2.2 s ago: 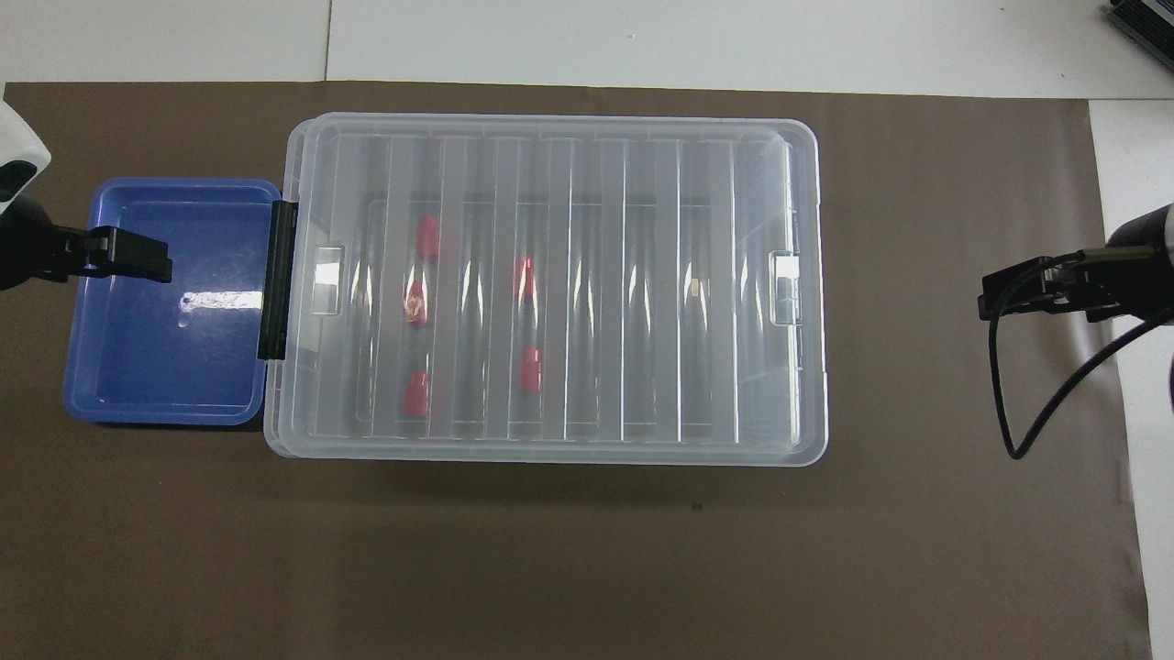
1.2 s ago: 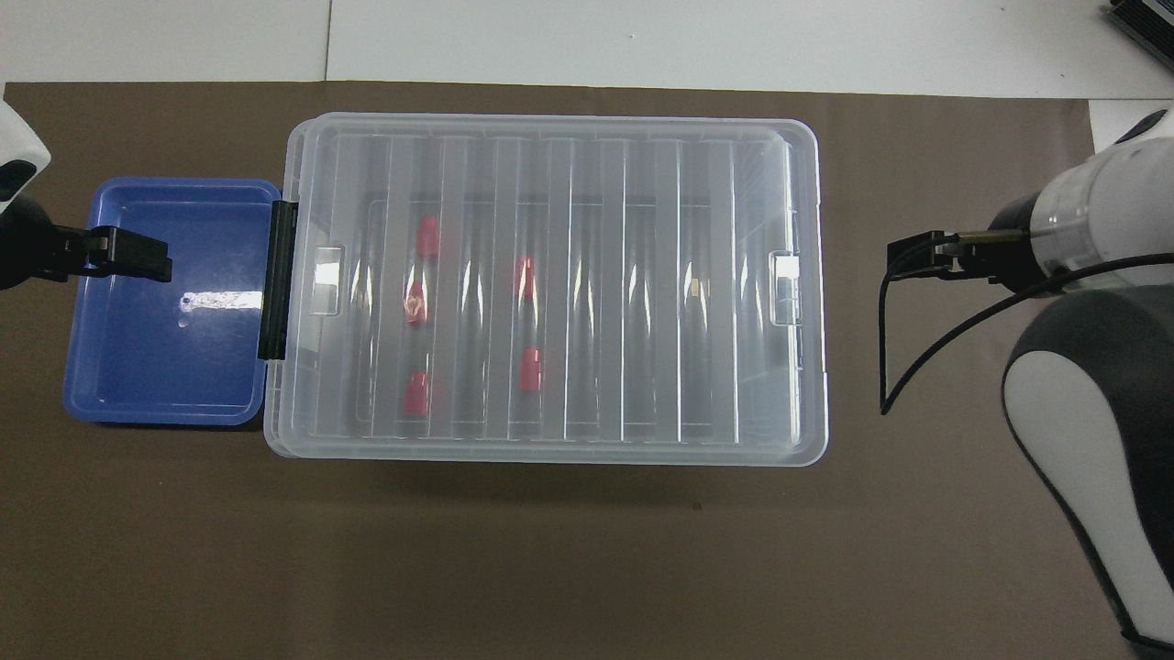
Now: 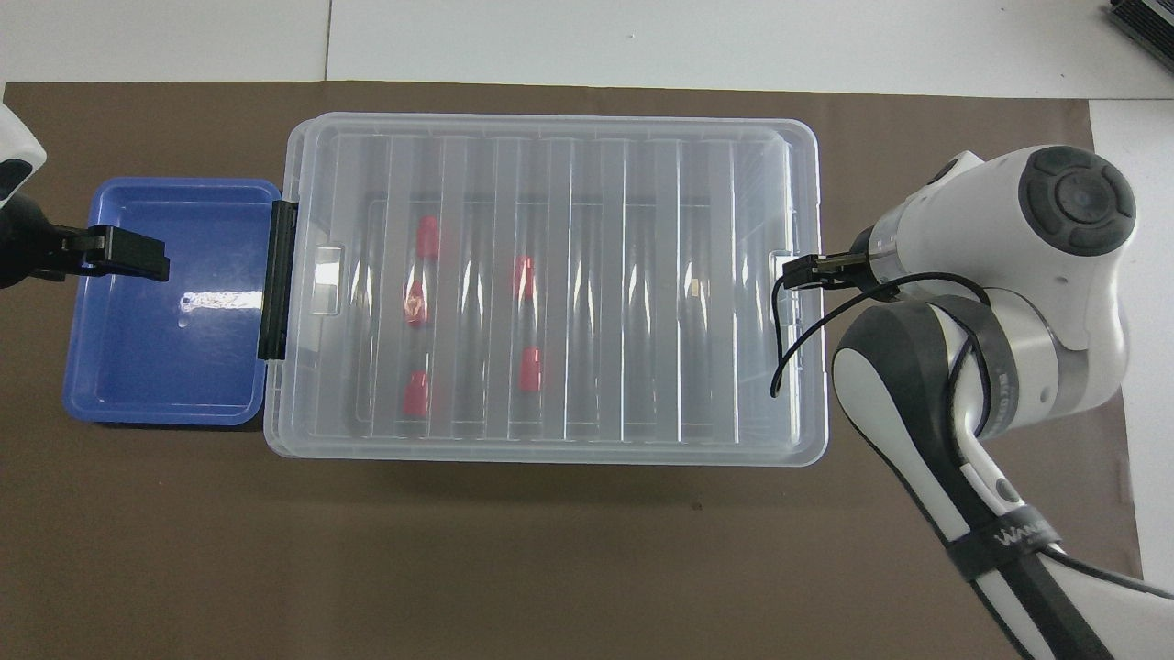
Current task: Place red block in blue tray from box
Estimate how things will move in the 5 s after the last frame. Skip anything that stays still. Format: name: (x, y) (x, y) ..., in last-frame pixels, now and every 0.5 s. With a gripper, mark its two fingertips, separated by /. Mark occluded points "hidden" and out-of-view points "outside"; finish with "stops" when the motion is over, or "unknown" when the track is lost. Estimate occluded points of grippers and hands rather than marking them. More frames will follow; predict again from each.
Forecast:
clear plastic box lid: (550, 288) (560, 286) (590, 286) (622, 286) (657, 286) (687, 288) (711, 289) (729, 291) stops
robot's left gripper: (154, 267)/(55, 268) (152, 267)/(53, 269) (162, 262)/(63, 273) (255, 259)/(161, 289) (272, 243)/(181, 278) (321, 248)/(241, 279) (391, 248)/(315, 273) (406, 251)/(334, 273) (433, 265)/(367, 285) (440, 276)/(377, 292) (442, 291)/(380, 306)
robot's right gripper: (873, 278)/(798, 280) (885, 276)/(809, 279) (914, 271)/(836, 276) (948, 272)/(868, 276) (981, 272)/(897, 278) (1019, 273)/(932, 281) (1048, 274)/(958, 285) (1069, 273)/(977, 285) (1080, 269)/(984, 278) (1123, 292)/(1021, 281) (1128, 317)/(1026, 303)

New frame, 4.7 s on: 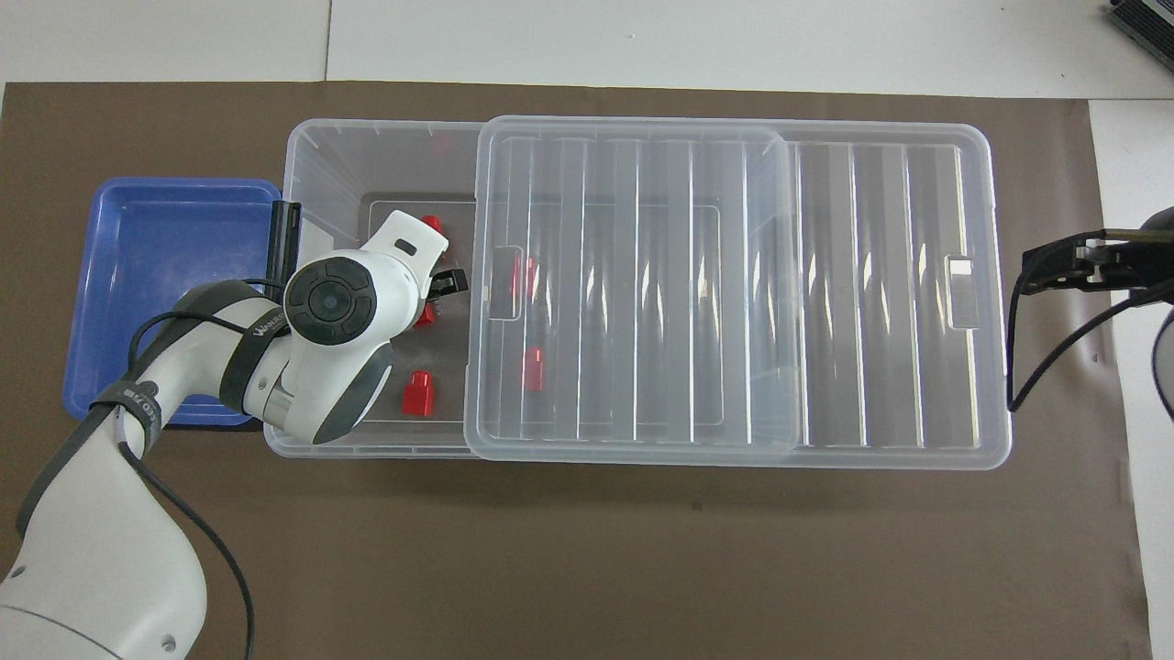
clear plastic box lid: (736, 292) (736, 292) (736, 292) (736, 292) (736, 292) (736, 292) (736, 292) (736, 292) (736, 292) (728, 292) (705, 289)
red block: (416, 304) (416, 304) (419, 295) hidden hidden (292, 293) (136, 280) (117, 268) (154, 273) (189, 279) (200, 282)
robot's left gripper: (442, 286)/(380, 301) (435, 296)/(391, 306) (425, 296)/(403, 302) (433, 274)/(410, 284) (405, 279)/(380, 292) (348, 283)/(318, 296) (130, 280)/(91, 280) (131, 269)/(98, 265) (167, 275)/(139, 273) (201, 274)/(176, 272) (208, 280)/(184, 277)
robot's right gripper: (1136, 307)/(1035, 293) (1109, 309)/(1010, 295) (1102, 309)/(1003, 295) (1102, 309)/(1003, 295) (1102, 309)/(1004, 295) (1109, 296)/(1015, 285) (1092, 282)/(1073, 282) (1078, 268)/(1077, 268) (1025, 266)/(1025, 266) (995, 262)/(995, 262) (945, 257)/(944, 257)

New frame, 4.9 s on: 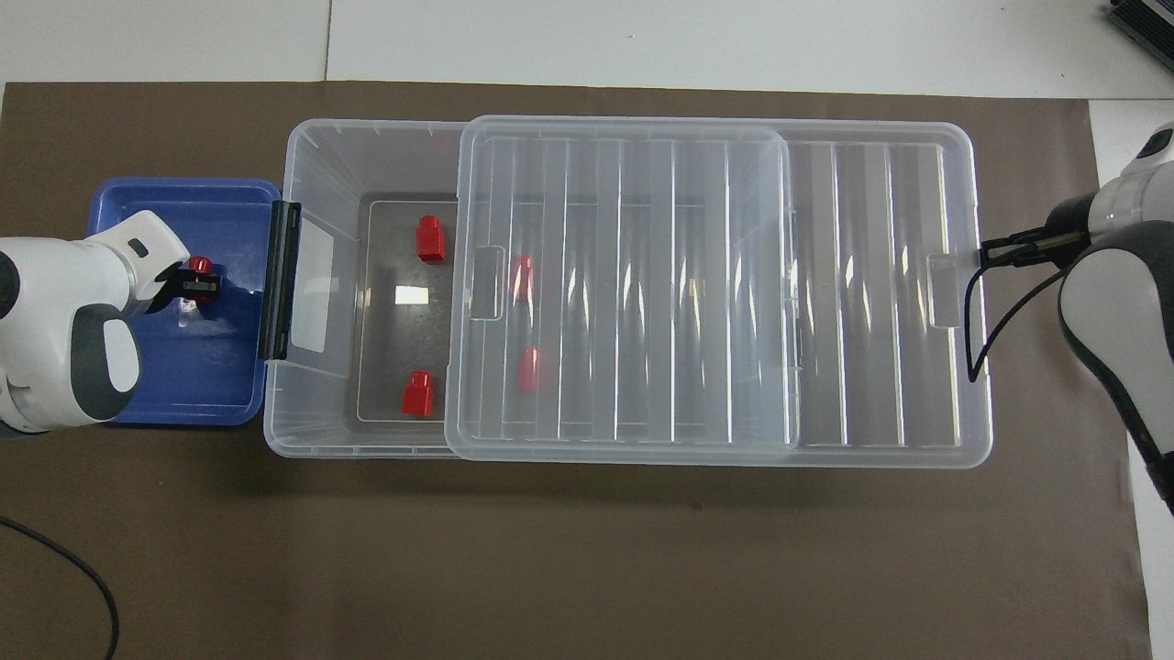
clear plastic box lid: (717, 290) (664, 289) (612, 288) (589, 288) (564, 288) (551, 288) stops
robot's left gripper: (208, 279)/(184, 277) (224, 280)/(172, 274) (176, 262)/(99, 253) (125, 279)/(32, 274) (97, 307)/outside (105, 304)/outside (114, 303)/(10, 296) (134, 300)/(34, 292) (132, 293)/(31, 284) (115, 290)/(12, 283) (114, 291)/(10, 283)
robot's right gripper: (960, 259)/(960, 259) (918, 254)/(917, 254) (879, 256)/(879, 256) (848, 256)/(848, 256) (831, 257)/(830, 257) (825, 258)/(825, 258) (854, 252)/(853, 252) (976, 266)/(920, 267) (1092, 304)/(990, 301) stops

